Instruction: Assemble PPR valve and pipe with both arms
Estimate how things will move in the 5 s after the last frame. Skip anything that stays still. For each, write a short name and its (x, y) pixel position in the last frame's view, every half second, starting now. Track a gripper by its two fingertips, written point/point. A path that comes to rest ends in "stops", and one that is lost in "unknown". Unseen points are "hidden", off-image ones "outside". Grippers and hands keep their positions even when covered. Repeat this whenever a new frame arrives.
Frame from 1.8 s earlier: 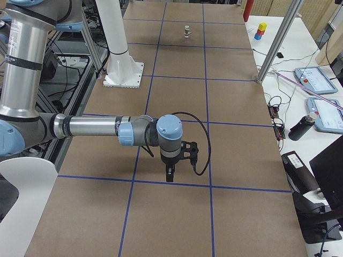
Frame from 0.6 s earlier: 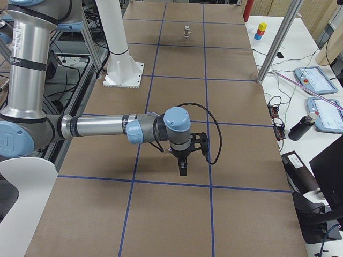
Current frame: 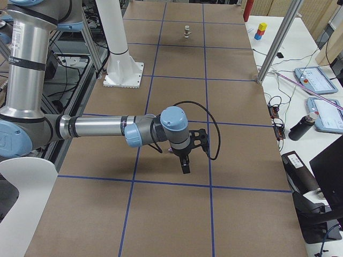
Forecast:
white PPR valve: (187, 32) (187, 32) (187, 32) (187, 32) (187, 32) (187, 31) (187, 31) (190, 32) (189, 45) (187, 61) (186, 66)
robot's left gripper: (200, 2)/(194, 4) (196, 18)/(191, 21) (190, 27)/(184, 31) (188, 29)/(182, 33) (188, 31)/(183, 34) (188, 31)/(183, 35) (187, 32)/(184, 34) (191, 31)/(188, 33) (191, 41)/(190, 43) (186, 60)/(185, 63) (187, 69)/(186, 72)

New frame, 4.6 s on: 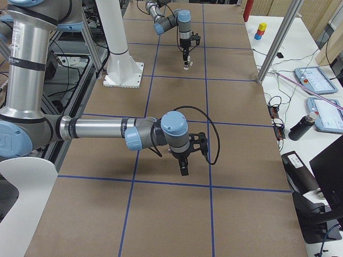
white PPR valve: (186, 63) (186, 66) (186, 69) (185, 72) stops
robot's left gripper: (186, 63)/(186, 66) (187, 70)/(186, 73) (185, 71)/(184, 74) (185, 71)/(184, 75) (186, 66)/(185, 71) (191, 42)/(187, 48) (198, 14)/(191, 19) outside/(196, 0) stops
robot's right gripper: (183, 154)/(186, 172) (183, 154)/(186, 172) (184, 154)/(186, 173) (184, 154)/(186, 173) (184, 154)/(186, 173) (183, 154)/(186, 172) (179, 156)/(181, 174) (187, 141)/(188, 159) (189, 133)/(190, 148) (183, 138)/(184, 152) (177, 141)/(178, 155)

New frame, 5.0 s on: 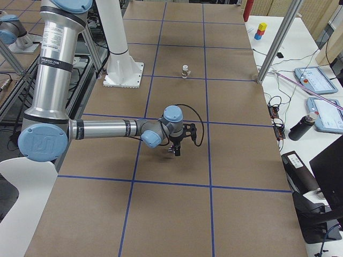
small chrome pipe fitting: (171, 149) (171, 149) (171, 149) (176, 139) (186, 119) (187, 98) (188, 78) (188, 58) (186, 60) (184, 62) (184, 63)
robot's left gripper: outside outside outside outside outside/(190, 2) stops
robot's right gripper: (177, 141)/(178, 154) (173, 143)/(174, 155) (173, 147)/(174, 151) (176, 139)/(177, 143) (187, 117)/(187, 121) (194, 79)/(193, 83) (190, 62)/(188, 64) (189, 58)/(187, 60) (188, 62)/(186, 64) (185, 63)/(184, 65) (185, 63)/(184, 65)

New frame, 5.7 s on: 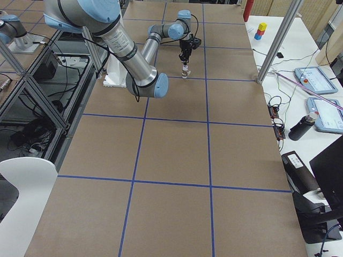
robot's right gripper: (187, 63)/(185, 65) (187, 64)/(185, 66) (187, 64)/(185, 66) (186, 65)/(184, 67) (186, 65)/(184, 67) (186, 65)/(184, 67) (187, 65)/(185, 67) (187, 65)/(185, 67) (190, 62)/(185, 68) (194, 56)/(188, 63) (207, 55)/(201, 64)

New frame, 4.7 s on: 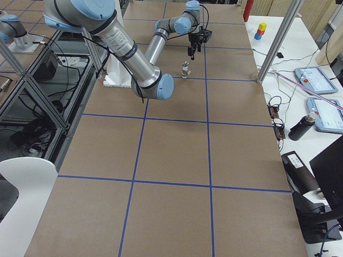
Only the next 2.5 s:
robot's left gripper: outside/(186, 1) outside/(185, 1) outside outside outside outside
robot's right gripper: (199, 53)/(193, 61) (213, 63)/(208, 72) (217, 91)/(217, 103) (206, 130)/(208, 145) (187, 162)/(187, 180) (184, 166)/(182, 184)

